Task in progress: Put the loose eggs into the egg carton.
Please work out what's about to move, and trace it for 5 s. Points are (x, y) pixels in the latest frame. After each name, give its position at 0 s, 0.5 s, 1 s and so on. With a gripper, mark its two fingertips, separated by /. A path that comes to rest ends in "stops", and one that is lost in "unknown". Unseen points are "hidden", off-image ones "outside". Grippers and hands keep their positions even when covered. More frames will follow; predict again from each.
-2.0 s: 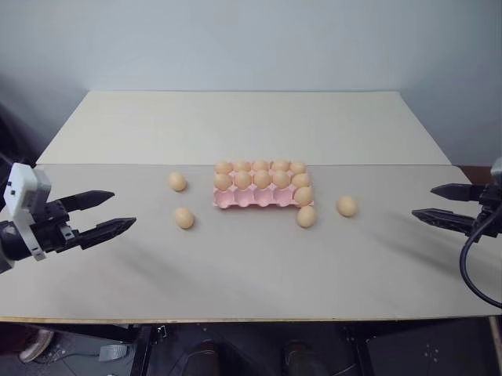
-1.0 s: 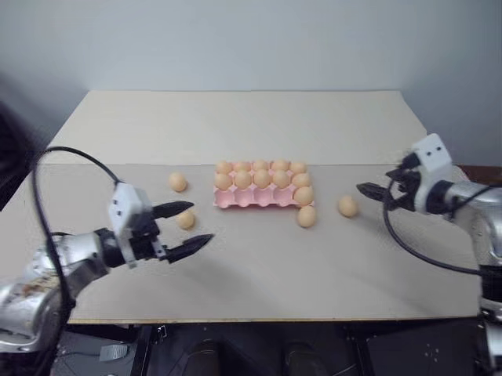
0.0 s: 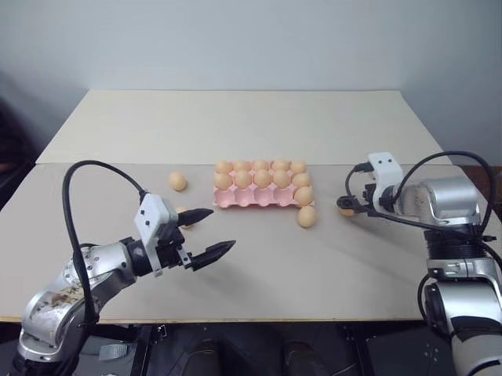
brown egg: (347, 206) (343, 189) (318, 178) (304, 184) (289, 191) (282, 193) (282, 193) (282, 193) (282, 193) (286, 193) (282, 193)
left gripper: (214, 211)/(236, 240) (207, 213)/(230, 241) (201, 217)/(225, 243) (200, 219)/(226, 244) (200, 221)/(226, 245) (194, 221)/(220, 245) (160, 209)/(183, 235) (133, 197)/(153, 226) (126, 204)/(147, 232) (136, 213)/(158, 240) (146, 218)/(166, 244)
right gripper: (364, 193)/(337, 203) (356, 178)/(331, 185) (328, 168)/(305, 173) (314, 173)/(291, 179) (301, 179)/(277, 184) (311, 177)/(284, 187) (379, 182)/(356, 201) (435, 186)/(417, 211) (384, 194)/(364, 217) (330, 186)/(301, 192) (328, 196)/(301, 203)

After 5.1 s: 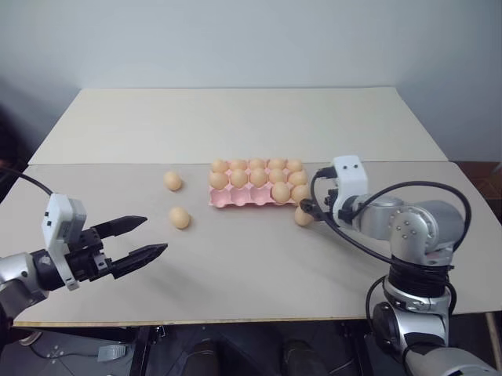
brown egg: (304, 215) (304, 215) (295, 193) (270, 179) (265, 184) (260, 190) (259, 194) (261, 194) (266, 195) stops
brown egg: (180, 218) (180, 218) (177, 219) (177, 219) (177, 219) (177, 219) (177, 219) (180, 218) (185, 217) (189, 217) (191, 217)
brown egg: (173, 181) (173, 181) (170, 182) (169, 182) (169, 182) (169, 182) (169, 182) (173, 181) (179, 180) (182, 179) (183, 179)
left gripper: (147, 219)/(168, 244) (149, 219)/(170, 245) (147, 218)/(169, 243) (147, 216)/(169, 240) (145, 218)/(168, 243) (142, 220)/(167, 245) (130, 218)/(156, 241) (79, 212)/(107, 235) (143, 210)/(177, 217) (170, 214)/(204, 208) (173, 216)/(205, 207)
right gripper: (328, 198)/(300, 205) (318, 205)/(292, 214) (306, 186)/(284, 196) (282, 172)/(259, 184) (278, 174)/(254, 185) (274, 176)/(249, 186) (290, 170)/(266, 185) (362, 164)/(347, 195) (361, 166)/(347, 198) (357, 169)/(344, 201) (354, 170)/(341, 202)

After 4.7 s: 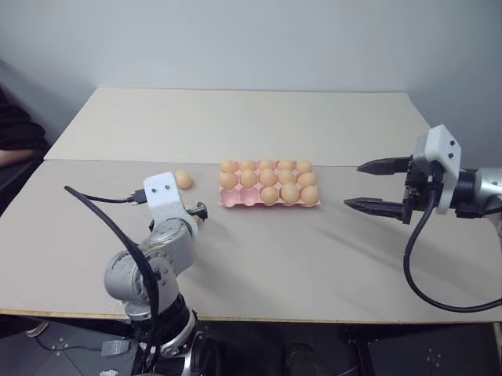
brown egg: (191, 217) (191, 217) (192, 215) (200, 177) (238, 173) (248, 183) (251, 193) stops
left gripper: (170, 215)/(202, 207) (175, 216)/(207, 207) (182, 218)/(205, 209) (188, 177)/(210, 175) (227, 170)/(249, 171) (237, 179)/(256, 180) (238, 183)/(265, 184) (196, 178)/(225, 182) (148, 169)/(183, 173) (131, 162)/(170, 161) (155, 172)/(190, 167)
right gripper: (356, 169)/(344, 201) (353, 170)/(340, 203) (348, 174)/(336, 207) (347, 174)/(333, 207) (344, 178)/(329, 210) (344, 179)/(330, 211) (344, 179)/(331, 211) (345, 178)/(331, 210) (344, 177)/(330, 209) (340, 177)/(327, 209) (338, 181)/(325, 212)

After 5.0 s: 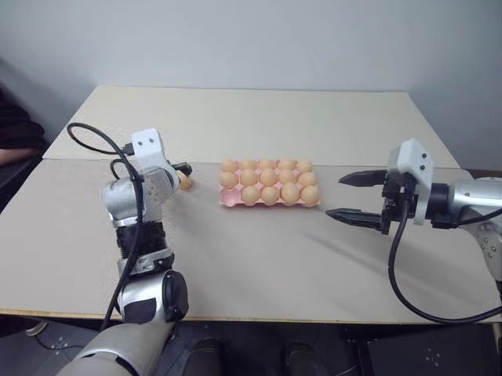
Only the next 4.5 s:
brown egg: (183, 179) (186, 179) (195, 176) (192, 175) (189, 174) (203, 179) (218, 184) (229, 192) stops
left gripper: (155, 172)/(190, 167) (171, 165)/(204, 159) (184, 175)/(206, 168) (184, 172)/(206, 171) (184, 169)/(206, 173) (199, 172)/(220, 181) (213, 174)/(233, 183) (222, 176)/(244, 189) (174, 176)/(197, 190) (113, 181)/(135, 195)
right gripper: (338, 181)/(325, 212) (338, 180)/(325, 211) (337, 181)/(324, 213) (340, 181)/(326, 213) (342, 180)/(328, 212) (344, 180)/(329, 212) (347, 181)/(331, 213) (349, 182)/(332, 213) (354, 179)/(337, 210) (376, 172)/(358, 202)

